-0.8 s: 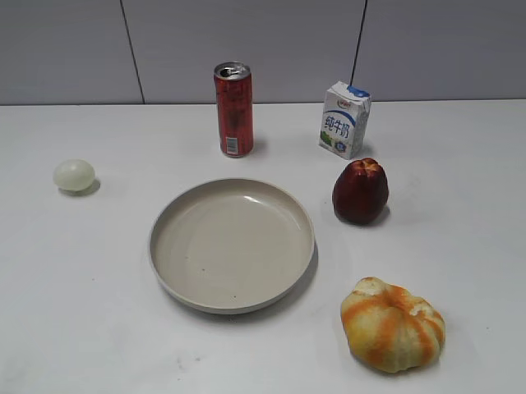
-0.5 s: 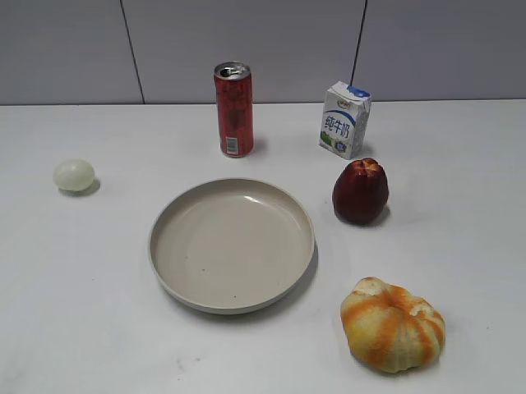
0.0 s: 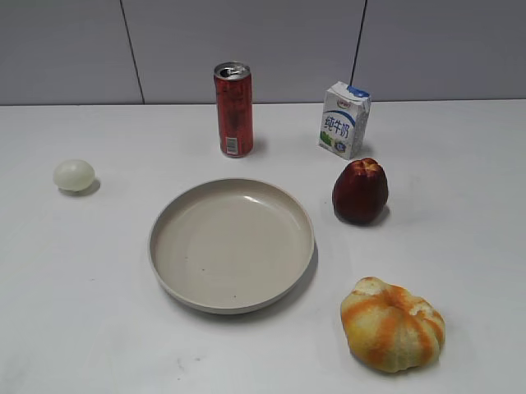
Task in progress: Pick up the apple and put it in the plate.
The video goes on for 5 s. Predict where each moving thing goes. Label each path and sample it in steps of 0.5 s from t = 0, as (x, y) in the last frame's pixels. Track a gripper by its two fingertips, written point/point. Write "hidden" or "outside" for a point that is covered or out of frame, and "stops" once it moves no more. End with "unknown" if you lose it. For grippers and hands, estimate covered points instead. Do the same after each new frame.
dark red apple: (360, 191) (360, 191) (360, 191) (360, 191) (360, 191) (349, 165) (321, 159) (280, 190) (239, 221) (216, 239) (216, 239)
robot's right gripper: outside outside (447, 112)/(494, 120) (353, 137)/(395, 134) (341, 181)/(380, 180) (346, 178)/(384, 175) (251, 154)/(292, 143) (197, 223)/(236, 206) (178, 202)/(226, 184) (324, 78)/(368, 79) (452, 26)/(501, 29)

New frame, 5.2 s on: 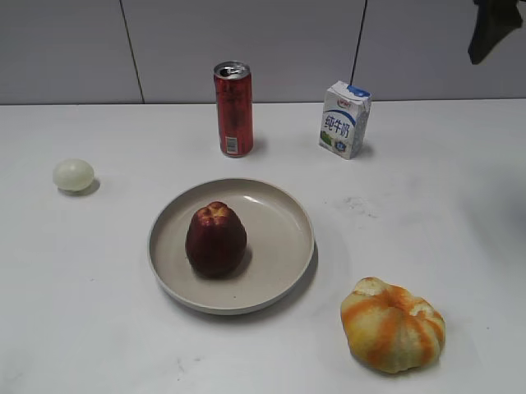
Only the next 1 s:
robot's right gripper: (480, 55)/outside outside outside

